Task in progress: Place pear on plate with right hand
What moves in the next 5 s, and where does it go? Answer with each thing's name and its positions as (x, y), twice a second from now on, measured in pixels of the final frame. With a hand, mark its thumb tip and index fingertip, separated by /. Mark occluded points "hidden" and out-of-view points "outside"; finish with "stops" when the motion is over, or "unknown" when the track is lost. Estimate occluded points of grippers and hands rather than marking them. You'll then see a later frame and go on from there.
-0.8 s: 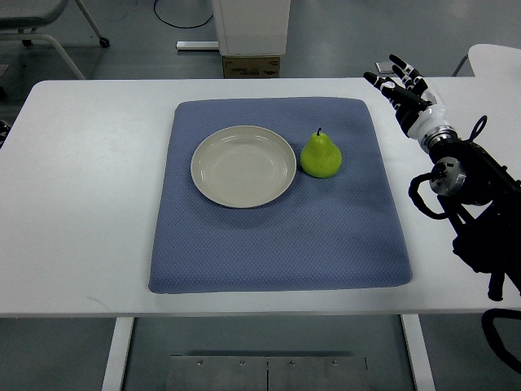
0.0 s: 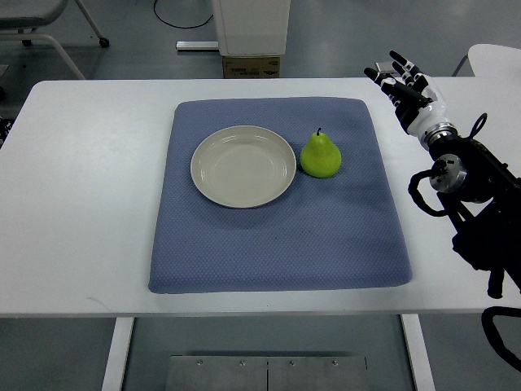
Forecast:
green pear: (321, 156) (321, 156) (321, 156) (321, 156) (321, 156) (321, 156) (321, 156) (321, 156) (320, 155) (315, 141) (297, 110)
right five-fingered robot hand: (366, 71)/(392, 53) (364, 77)/(387, 55) (361, 83)/(382, 57) (349, 96)/(366, 61) (321, 120)/(332, 70) (307, 149)/(313, 94) (305, 173)/(308, 118) (309, 177)/(311, 127) (312, 175)/(313, 130) (307, 161)/(311, 118) (287, 130)/(297, 87)

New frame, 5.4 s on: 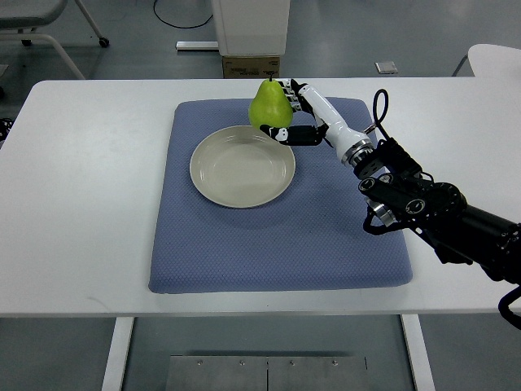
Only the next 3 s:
green pear: (270, 106) (243, 130) (247, 153) (252, 164) (253, 171) stops
right five-fingered robot hand: (261, 128)/(271, 82) (236, 151)/(245, 103) (240, 172)/(247, 126) (245, 183)/(247, 131) (256, 175)/(258, 119) (281, 146)/(291, 93) (345, 91)/(377, 57)

